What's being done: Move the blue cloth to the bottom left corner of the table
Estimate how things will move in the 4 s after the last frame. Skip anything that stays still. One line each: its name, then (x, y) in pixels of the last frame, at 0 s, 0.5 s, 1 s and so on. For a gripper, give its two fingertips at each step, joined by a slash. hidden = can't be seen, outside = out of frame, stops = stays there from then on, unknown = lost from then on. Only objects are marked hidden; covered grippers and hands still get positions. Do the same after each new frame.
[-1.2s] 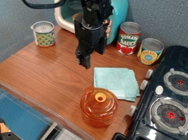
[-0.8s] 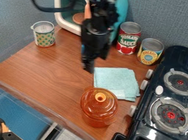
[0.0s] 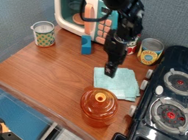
light blue cloth: (116, 83) (116, 83) (105, 79) (75, 73) (45, 69) (26, 67) (19, 68) (17, 71) (20, 71)
black robot gripper: (112, 77)/(121, 64) (113, 86)/(122, 73) (100, 85)/(108, 73) (71, 79)/(76, 67) (42, 75)/(45, 63) (25, 73)/(26, 61) (15, 73)/(17, 59) (11, 71)/(13, 55) (12, 63)/(14, 48)

